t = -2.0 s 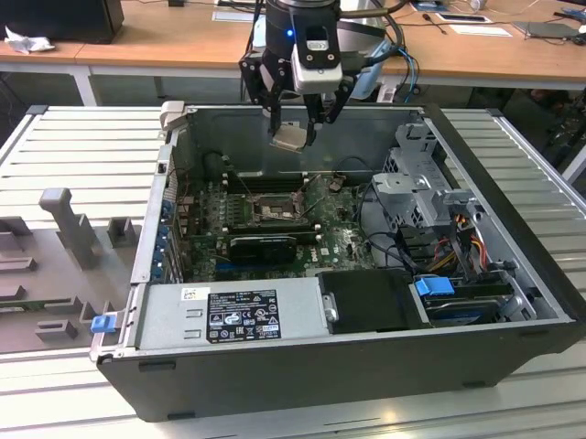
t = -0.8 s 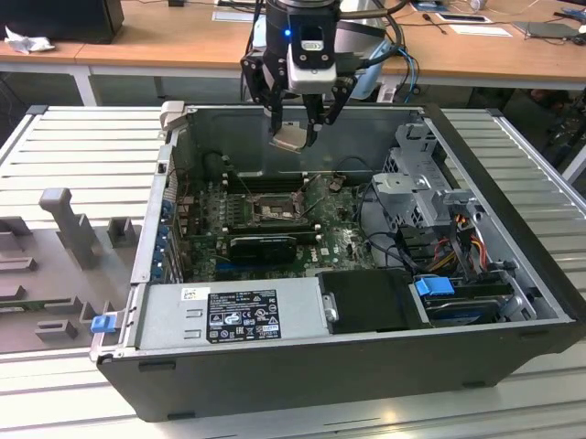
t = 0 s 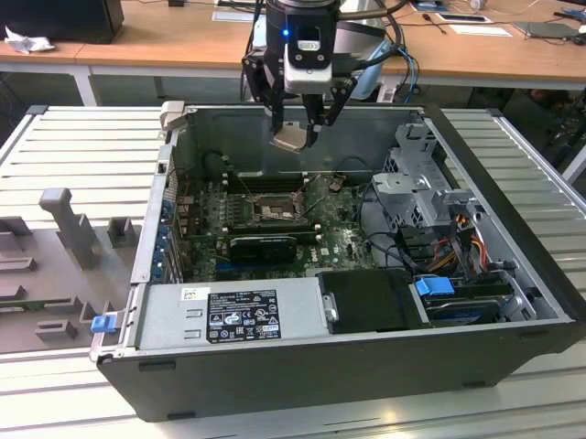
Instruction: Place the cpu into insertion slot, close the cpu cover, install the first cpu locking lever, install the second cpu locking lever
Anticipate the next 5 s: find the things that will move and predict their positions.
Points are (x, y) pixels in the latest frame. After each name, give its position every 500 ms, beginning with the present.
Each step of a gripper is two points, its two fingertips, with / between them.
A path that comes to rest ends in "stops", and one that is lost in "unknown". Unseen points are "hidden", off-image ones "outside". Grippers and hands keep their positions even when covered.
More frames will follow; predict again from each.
gripper: (309, 154)/(279, 143) (309, 154)/(280, 143) (309, 155)/(281, 143) (309, 156)/(283, 143) (309, 157)/(284, 143) (309, 158)/(286, 143) (309, 159)/(287, 143) (309, 161)/(287, 145) (309, 164)/(287, 148) stops

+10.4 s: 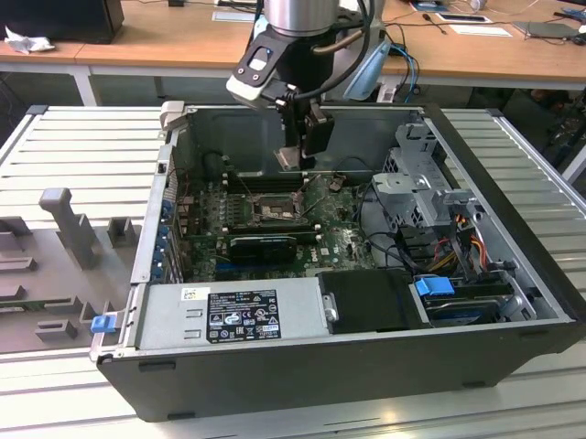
silver CPU chip: (294, 158) (294, 159) (294, 160) (293, 167) (292, 171) (292, 174) (292, 175) (292, 177) (292, 178) (291, 181) (289, 185)
gripper: (306, 178)/(294, 159) (305, 180)/(295, 160) (303, 183)/(297, 162) (302, 188)/(297, 167) (301, 194)/(297, 173) (301, 195)/(296, 175) (301, 197)/(296, 176) (301, 198)/(296, 177) (301, 200)/(296, 179) (300, 202)/(295, 181) (298, 206)/(294, 186)

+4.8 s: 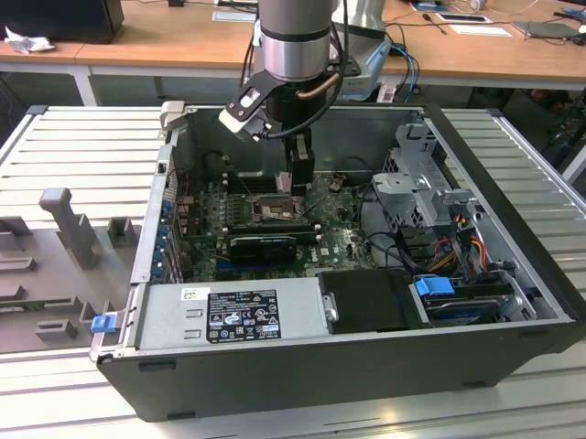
silver CPU chip: (290, 183) (287, 187) (284, 191) (283, 193) (282, 196) (281, 198) (278, 202) (276, 205) stops
gripper: (299, 204)/(295, 184) (296, 210)/(292, 190) (291, 212)/(287, 192) (288, 215)/(284, 195) (287, 217)/(283, 197) (285, 220)/(282, 200) (283, 223)/(279, 204) (281, 226)/(278, 207) stops

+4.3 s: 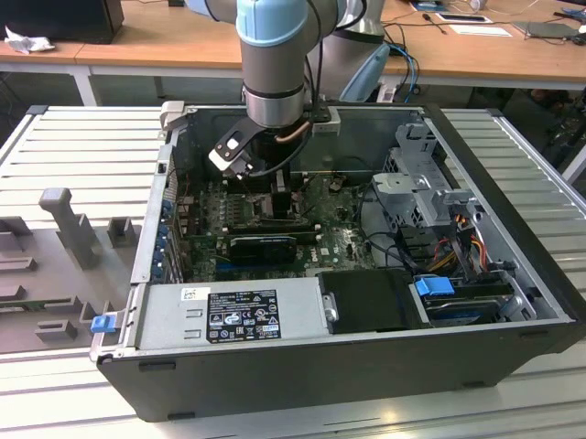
gripper: (281, 227)/(278, 208) (280, 227)/(277, 208) (280, 228)/(277, 209) (280, 228)/(277, 209) (281, 229)/(277, 207) (281, 226)/(277, 204) (281, 222)/(278, 203) (279, 213)/(279, 211) (279, 211)/(279, 210) stops

